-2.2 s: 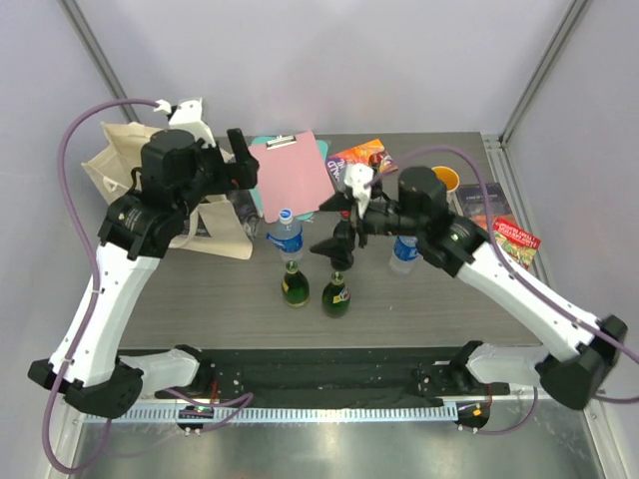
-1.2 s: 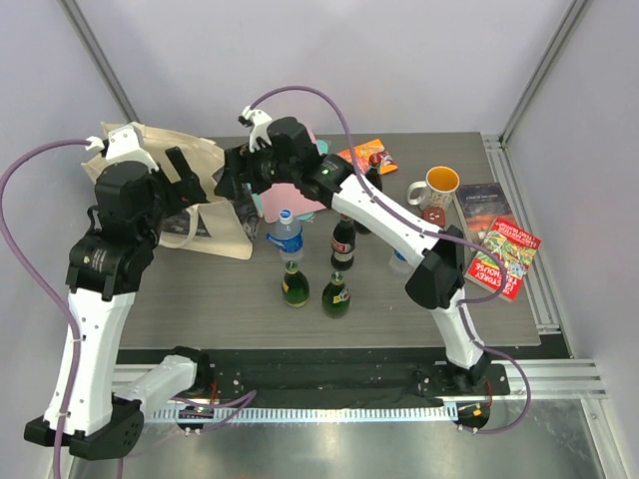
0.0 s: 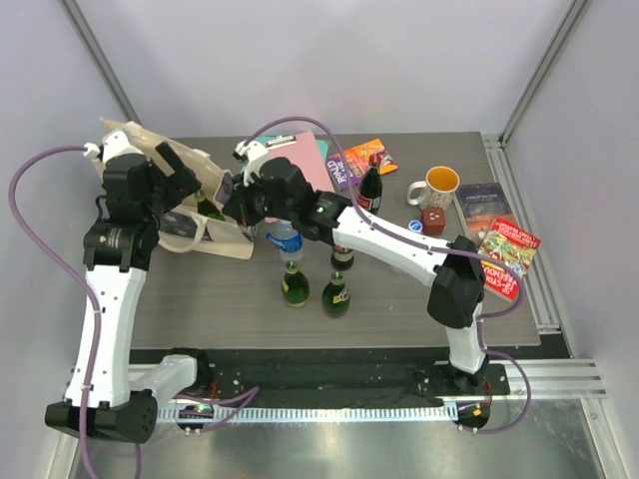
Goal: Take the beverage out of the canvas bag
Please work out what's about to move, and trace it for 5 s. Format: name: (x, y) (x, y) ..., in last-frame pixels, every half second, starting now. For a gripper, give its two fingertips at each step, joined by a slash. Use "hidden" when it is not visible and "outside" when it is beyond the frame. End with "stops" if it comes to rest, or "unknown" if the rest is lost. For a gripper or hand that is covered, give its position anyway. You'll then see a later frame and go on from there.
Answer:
green bottle with red label: (209, 211) (208, 214) (208, 216) (208, 217) (208, 213) (207, 210) (203, 205) (193, 195) (184, 183) (183, 180) (186, 177)
robot's left gripper: (157, 194)/(190, 172) (159, 200)/(187, 176) (166, 214)/(195, 195) (176, 213)/(203, 200) (190, 200)/(212, 190) (196, 199)/(213, 193) (200, 196)/(208, 193) (189, 186)/(198, 184) (172, 159)/(181, 157) (166, 148)/(176, 146) (166, 144)/(176, 141)
robot's right gripper: (226, 210)/(226, 209) (223, 217)/(223, 216) (220, 221)/(221, 221) (219, 220)/(219, 220) (219, 209)/(220, 209) (219, 205)/(220, 204) (220, 202)/(221, 202) (215, 204)/(228, 196) (220, 205)/(232, 189) (210, 182)/(220, 157) (177, 184)/(192, 154)

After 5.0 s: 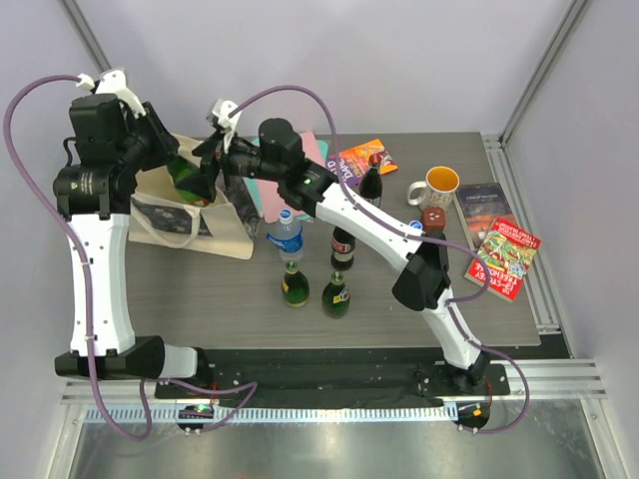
green bottle with red label: (186, 177) (195, 185) (202, 192) (202, 192) (201, 190) (197, 194) (197, 186) (203, 167) (260, 126) (383, 99) (459, 118)
robot's left gripper: (166, 144)/(176, 141) (168, 150)/(178, 146) (171, 154)/(181, 150) (171, 154)/(180, 150) (169, 150)/(180, 144) (157, 141)/(178, 128) (112, 162)/(148, 138) (116, 183)/(151, 159) (125, 199)/(161, 173) (135, 204)/(169, 179) (140, 202)/(174, 177)
robot's right gripper: (177, 184)/(192, 154) (164, 181)/(181, 149) (157, 179)/(169, 158) (158, 178)/(167, 161) (157, 172)/(166, 155) (161, 178)/(169, 163) (165, 166)/(173, 152) (167, 144)/(176, 129) (223, 93)/(233, 77) (379, 55)/(392, 47) (454, 79)/(467, 76)

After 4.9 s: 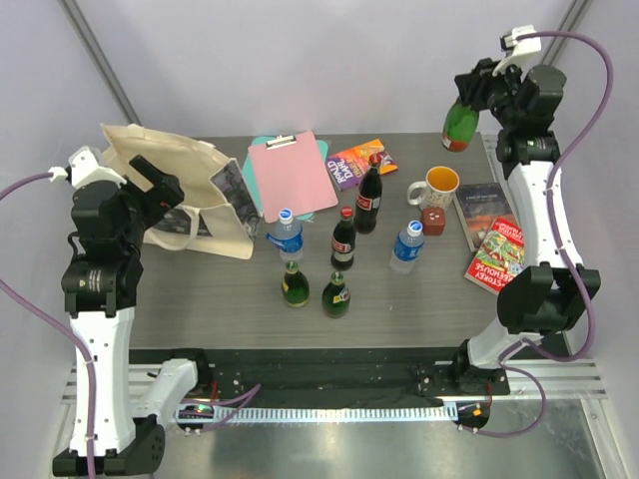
green bottle with red label: (463, 117) (436, 123) (414, 137) (395, 158) (392, 176) (391, 182) (391, 183) (391, 183) hidden (391, 183) (391, 183)
robot's left gripper: (139, 202)/(174, 177) (139, 204)/(174, 179) (142, 207)/(176, 182) (143, 208)/(176, 182) (143, 206)/(176, 180) (145, 205)/(177, 178) (147, 201)/(179, 175) (157, 178)/(187, 153) (147, 213)/(176, 184) (148, 224)/(173, 191) (141, 228)/(166, 195)
robot's right gripper: (456, 77)/(469, 74) (432, 87)/(442, 84) (408, 103)/(417, 100) (382, 130)/(390, 126) (379, 147)/(386, 142) (376, 157)/(388, 149) (381, 145)/(403, 129) (388, 118)/(411, 91) (280, 229)/(276, 186) (223, 246)/(214, 205) (213, 233)/(210, 220)

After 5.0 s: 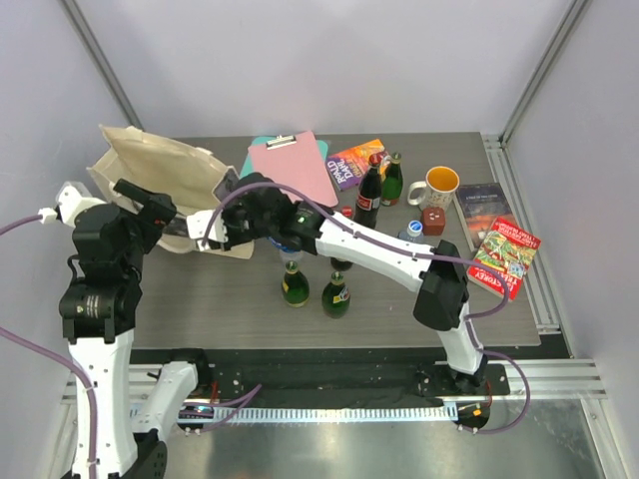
cream canvas bag: (173, 194) (165, 216) (163, 225) (163, 235) (163, 239) (162, 235) (160, 228) (158, 221) (155, 215) (153, 208) (154, 208)
robot's left gripper: (142, 228)/(166, 195) (144, 231)/(169, 199) (142, 245)/(170, 214) (139, 254)/(168, 223) (149, 266)/(173, 237) (162, 238)/(175, 215) (170, 241)/(182, 215) (173, 239)/(186, 213) (175, 238)/(187, 215) (177, 236)/(186, 223) (174, 233)/(184, 219)
robot's right gripper: (213, 235)/(211, 224) (210, 267)/(208, 262) (214, 280)/(212, 275) (218, 294)/(216, 290) (217, 291)/(216, 288) (217, 288)/(216, 285) (214, 277)/(213, 274) (213, 278)/(213, 275) (213, 277)/(213, 274) (212, 272)/(212, 269) (211, 269)/(211, 267)

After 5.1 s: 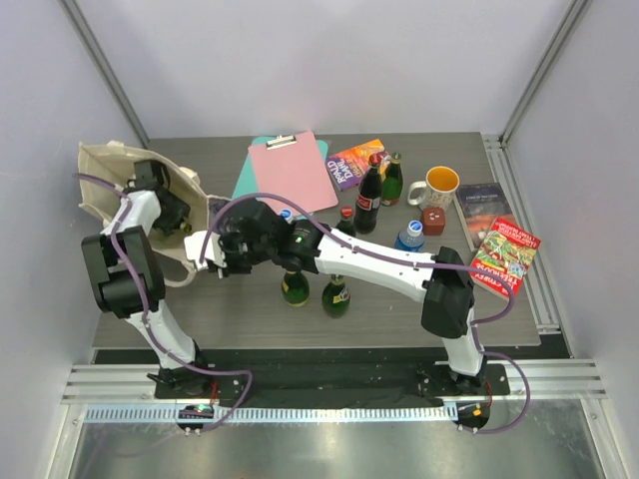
cream canvas bag: (154, 208) (156, 216) (154, 222) (154, 214) (156, 203) (158, 192) (160, 185) (161, 188) (164, 196) (172, 231) (172, 261)
green bottle with yellow label: (173, 220) (166, 207) (162, 203) (162, 193) (161, 183) (160, 172) (162, 166) (169, 168) (176, 169) (182, 170) (191, 174)
robot's left gripper: (173, 231)/(184, 217) (175, 221)/(182, 205) (173, 215)/(178, 198) (173, 204)/(174, 186) (171, 193)/(170, 174) (170, 181)/(168, 162) (173, 182)/(171, 162) (180, 185)/(179, 166) (186, 190)/(185, 172) (189, 189)/(189, 171) (195, 194)/(195, 176)
robot's right gripper: (211, 269)/(211, 267) (215, 270)/(214, 267) (217, 267)/(217, 264) (213, 230)/(213, 226) (209, 214)/(213, 200) (207, 205)/(215, 180) (213, 194)/(221, 168) (224, 190)/(231, 163) (233, 183)/(242, 160) (232, 174)/(241, 153) (231, 173)/(240, 158)

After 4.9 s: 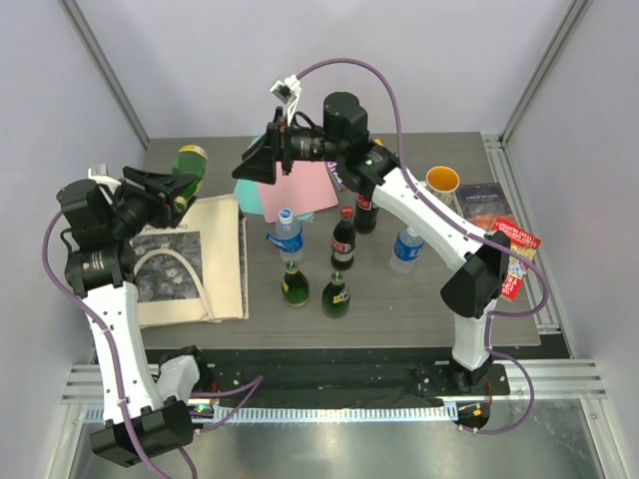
green bottle with yellow label: (189, 174) (204, 178) (215, 180) (227, 185) (237, 192) (238, 194) (239, 196) (240, 197) (240, 196) (244, 189) (253, 168)
robot's left gripper: (194, 193)/(194, 176) (206, 199)/(208, 184) (214, 200)/(216, 184) (226, 203)/(227, 187) (234, 208)/(236, 192) (239, 211)/(240, 195) (239, 214)/(241, 198) (239, 215)/(241, 196) (238, 211)/(241, 186) (233, 197)/(236, 170) (230, 186)/(234, 159)
robot's right gripper: (232, 174)/(241, 159) (226, 159)/(237, 156) (254, 183)/(256, 150) (245, 214)/(236, 170) (246, 209)/(233, 169) (251, 214)/(236, 179) (246, 212)/(235, 182) (243, 213)/(236, 182) (241, 213)/(238, 181) (243, 205)/(244, 172) (246, 188)/(252, 156)

